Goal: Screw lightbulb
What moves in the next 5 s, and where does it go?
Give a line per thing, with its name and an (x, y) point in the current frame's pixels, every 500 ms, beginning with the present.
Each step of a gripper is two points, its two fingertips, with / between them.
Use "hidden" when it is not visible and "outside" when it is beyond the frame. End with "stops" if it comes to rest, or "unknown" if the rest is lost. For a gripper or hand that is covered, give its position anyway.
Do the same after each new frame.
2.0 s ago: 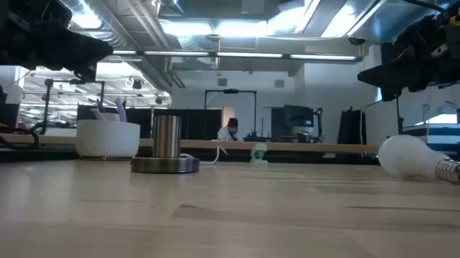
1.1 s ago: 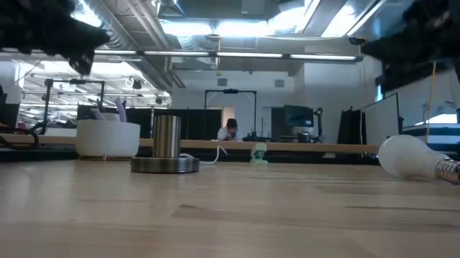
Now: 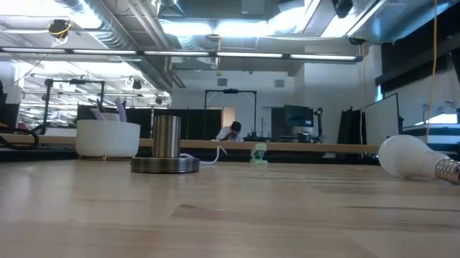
steel lamp socket base: (165, 148) (165, 148) (165, 148) (165, 148) (165, 148) (165, 148) (168, 145) (199, 139) (250, 131) (258, 144) (257, 150)
robot's left gripper: outside outside (114, 53)/(112, 48) (140, 101)/(134, 91) (143, 138)/(139, 127) (167, 144)/(168, 135) (172, 145)/(173, 138) (200, 114)/(201, 106) (260, 112)/(264, 107) (261, 142)/(267, 139) (261, 126)/(270, 116)

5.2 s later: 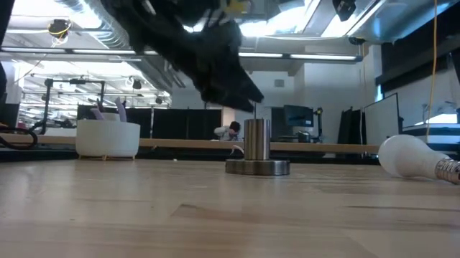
robot's left gripper: (253, 103)/(259, 91) (190, 54)/(195, 33) (165, 60)/(169, 41) (168, 67)/(173, 50) (168, 67)/(174, 53) (168, 67)/(174, 54) (168, 67)/(173, 54) (168, 67)/(173, 54) (167, 68)/(173, 55) (168, 69)/(173, 57) (165, 71)/(170, 59)
robot's right gripper: outside outside outside (339, 35)/(340, 35) (383, 84)/(384, 84) (390, 104)/(391, 104) (392, 115)/(393, 115) (387, 115)/(388, 115) (408, 106)/(440, 112) (392, 128)/(435, 134) (402, 146)/(444, 147)

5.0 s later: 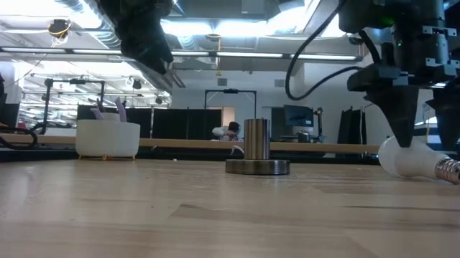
white lightbulb: (417, 158) (417, 158) (417, 158) (417, 158) (416, 156) (400, 140) (315, 72) (257, 28) (266, 41) (268, 47) (270, 56)
robot's left gripper: (165, 71)/(170, 59) (165, 71)/(171, 59) (165, 71)/(171, 58) (165, 71)/(171, 59) (164, 71)/(171, 58) (165, 71)/(171, 58) (165, 71)/(172, 58) (164, 71)/(172, 57) (152, 77)/(167, 57) (152, 98)/(172, 82) (167, 110)/(171, 106)
robot's right gripper: (403, 146)/(444, 146) (397, 161)/(437, 163) (392, 169)/(434, 173) (405, 179)/(448, 180) (413, 179)/(444, 180) (393, 159)/(419, 162) (300, 85)/(317, 96) (242, 33)/(251, 53) (260, 48)/(260, 69) (255, 49)/(251, 64) (258, 68)/(259, 78)

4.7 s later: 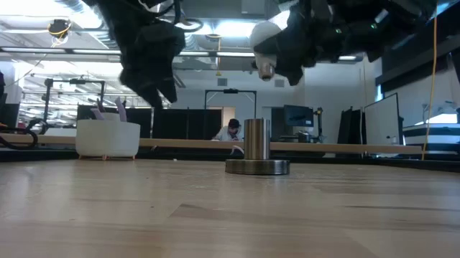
white lightbulb: (267, 47) (270, 62) (261, 72) (261, 79) (257, 88) (253, 94) stops
robot's left gripper: (164, 108)/(175, 99) (166, 123)/(172, 121) (171, 107)/(175, 89) (157, 125)/(164, 109) (157, 125)/(164, 109) (155, 126)/(161, 110) stops
robot's right gripper: (254, 54)/(253, 67) (258, 67)/(257, 77) (248, 79)/(246, 90) (247, 86)/(247, 93) (243, 101)/(243, 106) (243, 119)/(243, 122) (242, 115)/(242, 119) (240, 109)/(242, 117) (246, 119)/(251, 123) (244, 101)/(251, 111) (243, 100)/(249, 108)

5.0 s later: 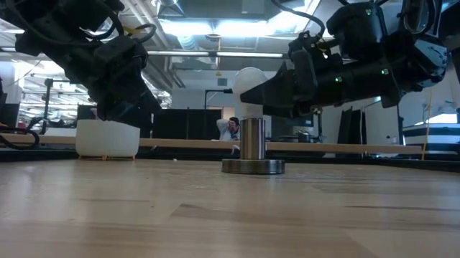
robot's left gripper: (154, 127)/(161, 111) (154, 127)/(161, 111) (154, 127)/(161, 111) (154, 127)/(160, 111) (154, 127)/(160, 111) (154, 127)/(160, 111) (154, 127)/(161, 111) (155, 127)/(161, 111) (155, 126)/(161, 110) (154, 127)/(161, 111) (117, 153)/(132, 130)
robot's right gripper: (243, 100)/(249, 108) (244, 102)/(248, 108) (245, 108)/(251, 112) (246, 108)/(250, 111) (246, 110)/(251, 112) (248, 111)/(255, 114) (246, 109)/(251, 115) (246, 97)/(255, 109) (231, 87)/(241, 93) (239, 21)/(247, 43) outside/(297, 15)

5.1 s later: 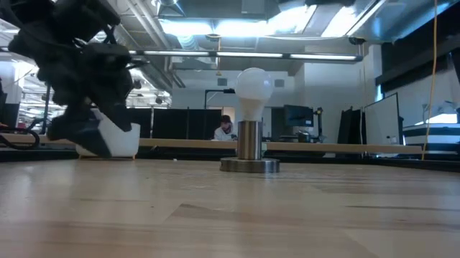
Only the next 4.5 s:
white lightbulb: (253, 96) (253, 96) (253, 96) (253, 96) (253, 96) (253, 96) (251, 97) (247, 85) (244, 83) (249, 96)
robot's left gripper: (106, 155)/(125, 128) (69, 127)/(93, 73) (22, 119)/(27, 50) (42, 130)/(41, 70) (45, 137)/(46, 84) (45, 137)/(47, 83) (45, 137)/(47, 84) (45, 137)/(47, 84) (46, 137)/(46, 84) (43, 141)/(44, 90)
robot's right gripper: outside/(303, 3) outside (265, 20)/(259, 33) (260, 74)/(255, 70) (257, 90)/(250, 86) (254, 99)/(249, 91) (252, 98)/(249, 92) (246, 81)/(248, 85) (240, 73)/(248, 83) (244, 89)/(252, 95)

